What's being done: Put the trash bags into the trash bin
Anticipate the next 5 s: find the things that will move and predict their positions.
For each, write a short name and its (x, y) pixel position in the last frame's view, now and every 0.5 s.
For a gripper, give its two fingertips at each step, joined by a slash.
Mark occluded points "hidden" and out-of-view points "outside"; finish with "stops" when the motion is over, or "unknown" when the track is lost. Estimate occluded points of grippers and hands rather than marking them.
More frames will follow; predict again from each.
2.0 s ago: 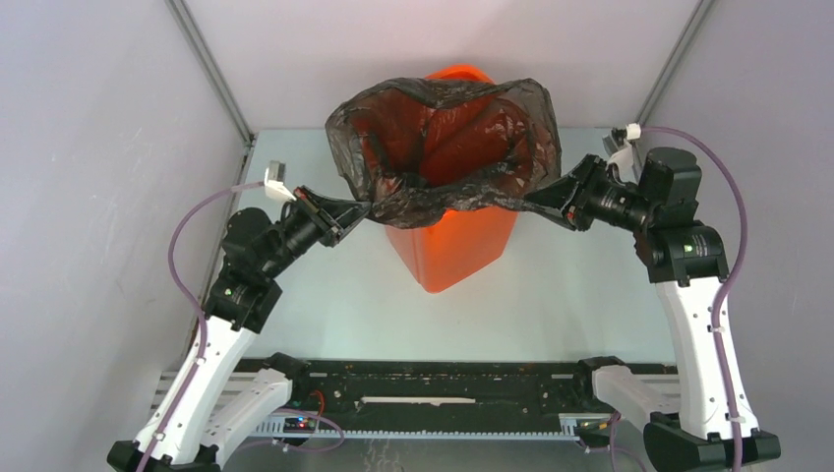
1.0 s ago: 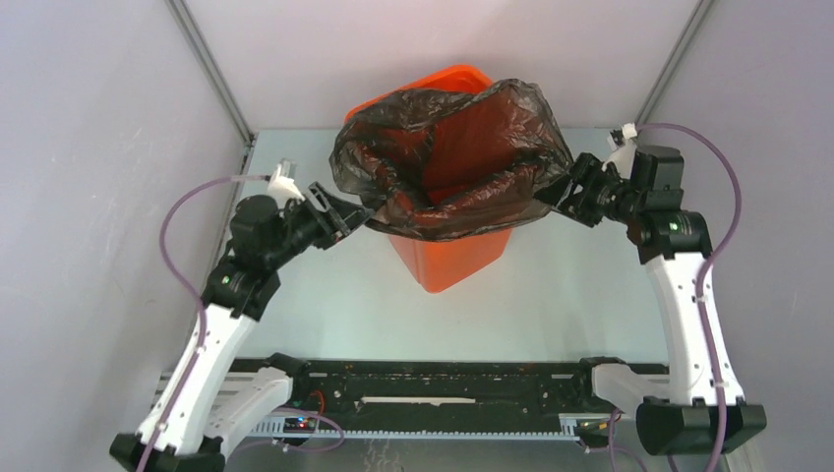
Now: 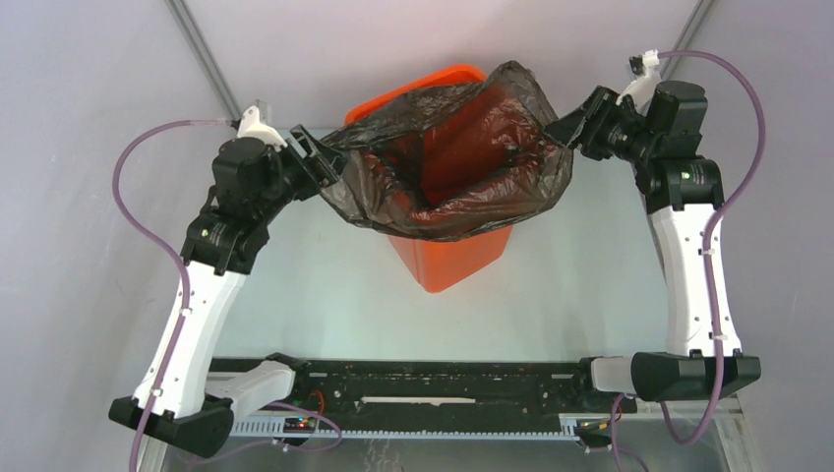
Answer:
black trash bag: (448, 158) (443, 148) (442, 141) (447, 143) (454, 155) (454, 164) (426, 178) (437, 192) (447, 195) (449, 195) (448, 187)
orange trash bin: (444, 175) (445, 175) (446, 175) (446, 168) (449, 173) (448, 183) (425, 198) (427, 208) (435, 212) stops
robot's left gripper: (322, 167)/(345, 155) (320, 130)/(335, 122) (322, 115)/(337, 105) (343, 149)/(360, 137) (345, 154)/(366, 138) (335, 162)/(362, 142) (303, 189)/(335, 170) (311, 198)/(341, 180) (327, 202)/(353, 182) (328, 204)/(354, 183) (332, 208)/(356, 187)
robot's right gripper: (548, 127)/(562, 133) (551, 117)/(551, 117) (547, 122)/(547, 122) (538, 144)/(538, 144) (524, 174)/(532, 181) (553, 155)/(574, 173) (508, 180)/(529, 193) (536, 192)/(563, 205) (503, 134)/(538, 127) (511, 120)/(519, 116) (519, 92)/(520, 92)

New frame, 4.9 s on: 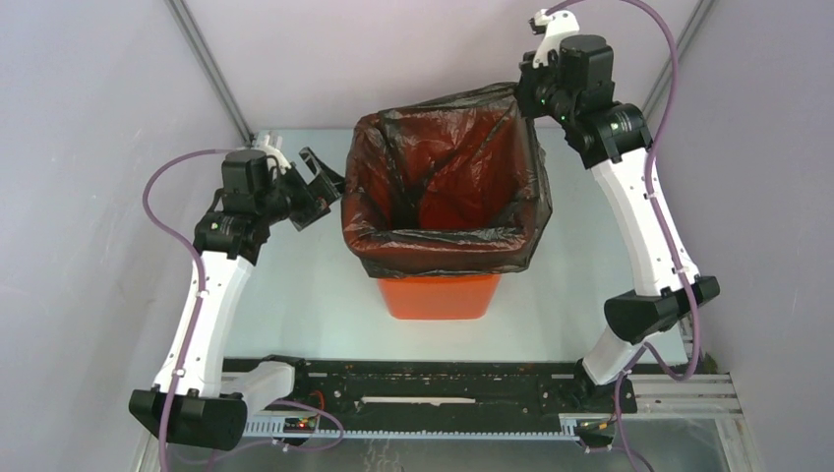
robot's left gripper: (331, 207)/(355, 187) (337, 208)/(359, 187) (346, 212)/(364, 189) (317, 216)/(337, 190) (357, 230)/(364, 212) (373, 228)/(376, 219) (369, 248)/(375, 239) (366, 243)/(376, 232) stops
robot's right gripper: (519, 90)/(519, 90) (521, 111)/(522, 112) (501, 147)/(512, 156) (543, 151)/(573, 165) (515, 237)/(528, 245) (514, 238)/(516, 239) (521, 244)/(536, 251) (535, 292)/(557, 290) (516, 264)/(529, 258) (513, 272)/(513, 272) (517, 276)/(533, 278)

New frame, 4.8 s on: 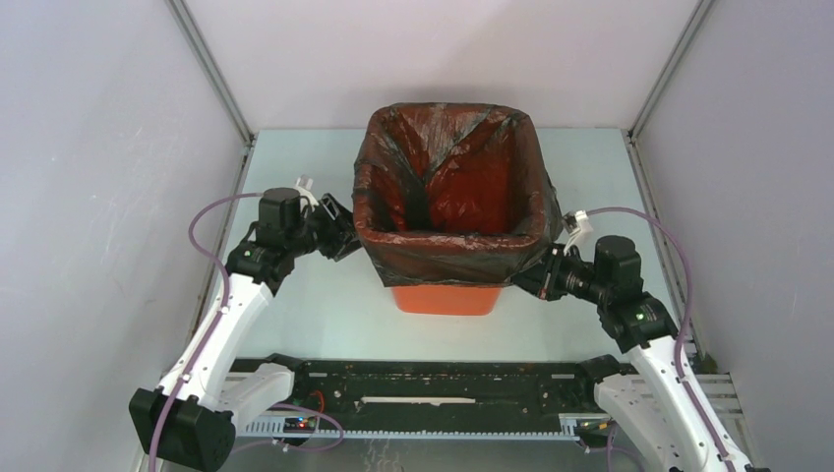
robot's left gripper: (367, 240)/(377, 229) (363, 241)/(375, 227) (357, 245)/(372, 231) (356, 245)/(371, 230) (358, 241)/(373, 226) (359, 239)/(374, 224) (359, 238)/(374, 222) (359, 238)/(374, 222) (337, 254)/(360, 235) (272, 199)/(298, 184) (172, 149)/(204, 145)
robot's right gripper: (510, 278)/(511, 278) (565, 228)/(596, 229) (453, 148)/(478, 143) (429, 164)/(443, 161) (414, 160)/(439, 154) (412, 196)/(437, 188) (407, 210)/(435, 202) (458, 207)/(487, 199) (454, 200)/(484, 191) (481, 155)/(526, 144) (669, 166)/(722, 170)

